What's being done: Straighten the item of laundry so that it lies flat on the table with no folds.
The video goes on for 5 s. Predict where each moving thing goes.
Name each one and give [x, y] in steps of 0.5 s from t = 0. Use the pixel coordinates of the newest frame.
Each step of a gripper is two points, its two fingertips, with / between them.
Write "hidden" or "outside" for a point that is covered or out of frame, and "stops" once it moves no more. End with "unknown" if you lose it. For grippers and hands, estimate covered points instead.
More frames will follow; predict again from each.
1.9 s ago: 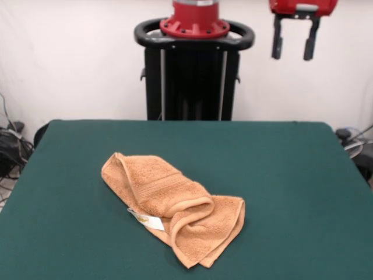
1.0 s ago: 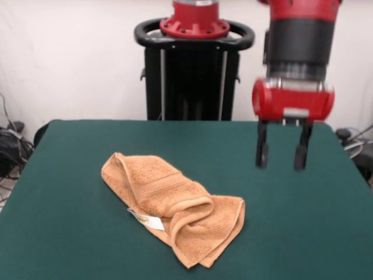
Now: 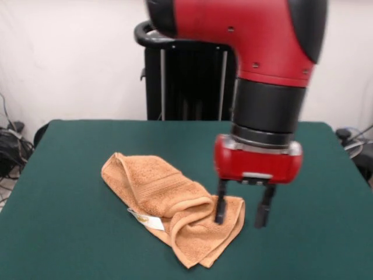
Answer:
orange towel: [174, 206] [174, 206] [174, 206] [174, 206] [174, 206] [174, 206] [174, 206] [174, 206] [174, 207] [174, 202] [177, 196]
gripper: [263, 227]/[235, 225] [203, 223]/[176, 221] [199, 235]/[175, 234] [218, 226]/[197, 225] [235, 221]/[214, 221] [230, 212]/[209, 211] [209, 217]/[188, 215] [195, 240]/[174, 238] [187, 246]/[167, 244] [181, 240]/[181, 240] [207, 204]/[207, 204]

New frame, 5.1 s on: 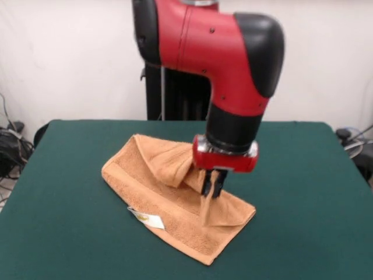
orange towel: [178, 195] [179, 195] [179, 195] [194, 181] [206, 170] [207, 169] [209, 168] [215, 161] [218, 162] stops
gripper: [211, 198]/[211, 198] [223, 175]/[223, 175] [225, 186]/[225, 186] [252, 148]/[252, 148] [267, 117]/[267, 117] [249, 132]/[249, 132] [262, 130]/[262, 130] [278, 120]/[278, 120] [291, 118]/[276, 120] [298, 93]/[282, 95] [288, 120]/[270, 120]

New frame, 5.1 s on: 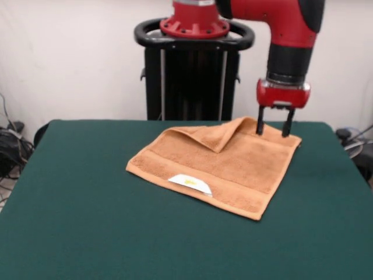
gripper: [286, 127]/[268, 126] [272, 154]/[254, 151] [246, 167]/[229, 163] [239, 176]/[222, 173] [239, 176]/[222, 174] [238, 178]/[222, 174] [238, 180]/[222, 177] [238, 181]/[222, 180] [239, 182]/[223, 182] stops

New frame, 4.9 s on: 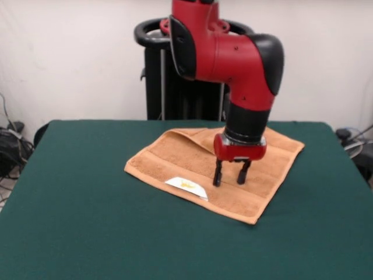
gripper: [238, 183]/[222, 184] [238, 184]/[222, 185] [239, 184]/[222, 186] [240, 197]/[222, 198] [250, 198]/[229, 198] [252, 206]/[229, 206] [258, 239]/[237, 240] [267, 256]/[246, 256] [271, 250]/[250, 250] [275, 220]/[253, 220] [264, 215]/[244, 215]

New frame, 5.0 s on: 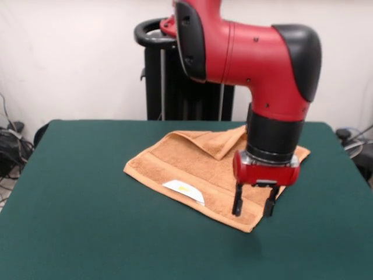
orange towel: [219, 171] [219, 171] [219, 171] [220, 171] [220, 174] [220, 174] [222, 176] [229, 186] [234, 195] [230, 200] [224, 203]
gripper: [262, 216]/[242, 215] [256, 217]/[237, 217] [254, 217]/[248, 217] [251, 219]/[251, 219] [250, 222]/[250, 222] [251, 222]/[251, 222] [252, 223]/[252, 223] [273, 237]/[273, 237] [283, 243]/[283, 243] [256, 240]/[256, 240] [237, 249]/[227, 247]

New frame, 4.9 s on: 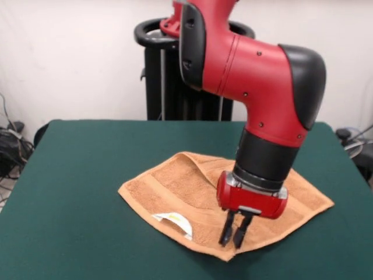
orange towel: [224, 202] [223, 206] [223, 206] [223, 205] [221, 203] [221, 202] [223, 194] [225, 185] [225, 183] stops
gripper: [232, 246]/[232, 246] [250, 251]/[228, 246] [265, 239]/[243, 235] [249, 214]/[229, 209] [219, 189]/[201, 184] [214, 185]/[197, 180] [221, 175]/[204, 170] [226, 153]/[211, 149] [227, 152]/[211, 149] [234, 138]/[219, 135] [242, 119]/[227, 117]

